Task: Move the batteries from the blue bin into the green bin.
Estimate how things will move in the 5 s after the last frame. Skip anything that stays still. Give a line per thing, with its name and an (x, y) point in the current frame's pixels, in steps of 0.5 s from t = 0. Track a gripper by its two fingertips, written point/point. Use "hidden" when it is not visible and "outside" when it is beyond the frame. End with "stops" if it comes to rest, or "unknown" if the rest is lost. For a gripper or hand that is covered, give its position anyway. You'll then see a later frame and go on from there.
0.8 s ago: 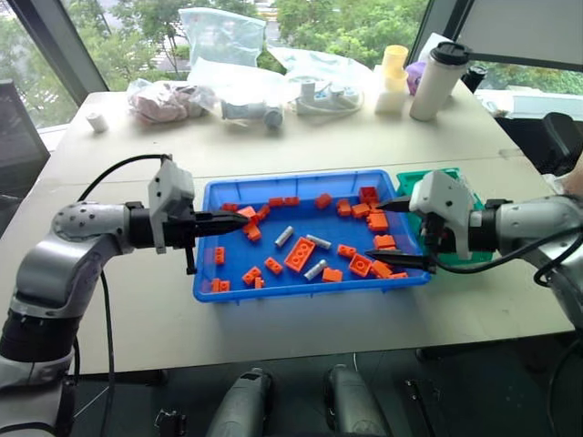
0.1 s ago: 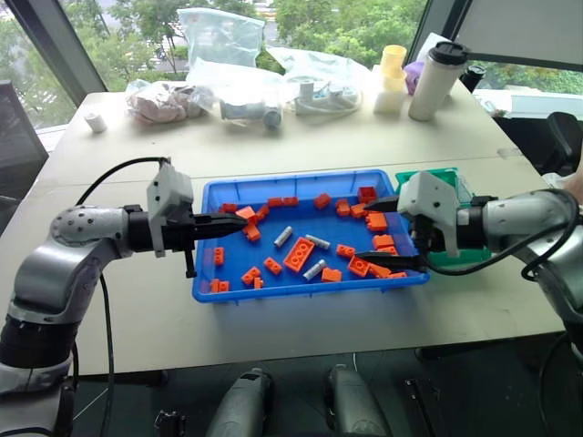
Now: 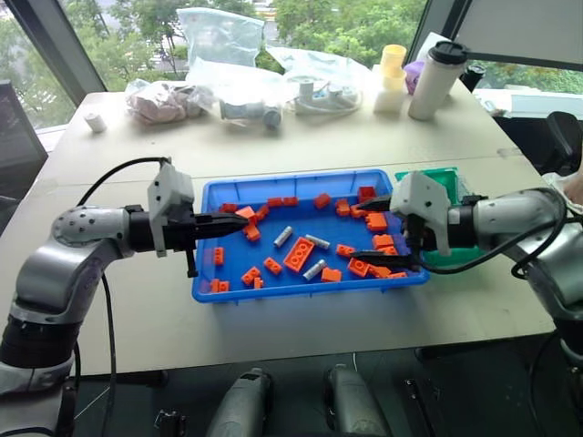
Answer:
gray battery: (283, 236) (283, 236) (283, 236) hidden (443, 185) hidden hidden hidden hidden hidden hidden
gray battery: (316, 241) (316, 241) hidden hidden (316, 241) (316, 241) (316, 241) (316, 241) (337, 210) (393, 191) (435, 239)
left gripper: (248, 219)/(248, 222) (251, 218)/(251, 221) (252, 218)/(252, 221) (254, 218)/(254, 221) (263, 218)/(263, 220) (270, 217)/(270, 220) (271, 217)/(271, 219) (268, 217)/(268, 219) (264, 216)/(264, 219) (269, 214)/(269, 216) (276, 213)/(276, 216)
right gripper: (349, 254)/(355, 208) (281, 235)/(298, 200) (263, 248)/(281, 219) (273, 242)/(283, 228) (372, 207)/(377, 201) (409, 193)/(428, 176) (359, 222)/(385, 192) (319, 252)/(334, 226) (337, 217)/(347, 205) (395, 190)/(408, 176) (417, 223)/(444, 193)

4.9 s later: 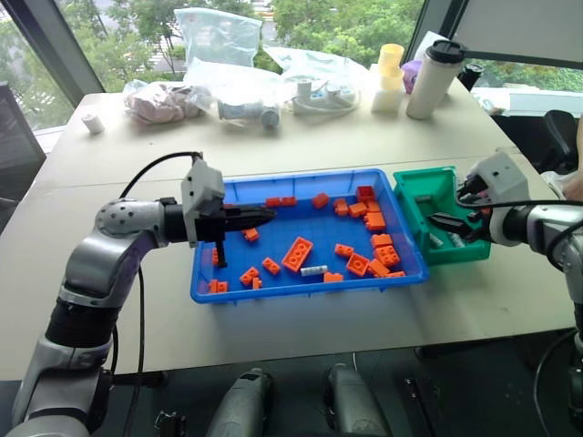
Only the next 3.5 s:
gray battery: (314, 270) (314, 270) (314, 270) (312, 265) (309, 259) (302, 257) (323, 226) (414, 166)
large orange brick: (297, 254) (297, 254) (297, 254) (295, 252) (292, 249) (288, 245) (284, 237) (282, 230)
small orange brick: (333, 278) (333, 278) (333, 278) (343, 278) stops
right gripper: (426, 218)/(456, 188) (378, 244)/(393, 212) (330, 271)/(330, 236) (317, 269)/(317, 235) (313, 264)/(314, 231) (305, 262)/(305, 241) (328, 232)/(330, 224) (418, 178)/(424, 169)

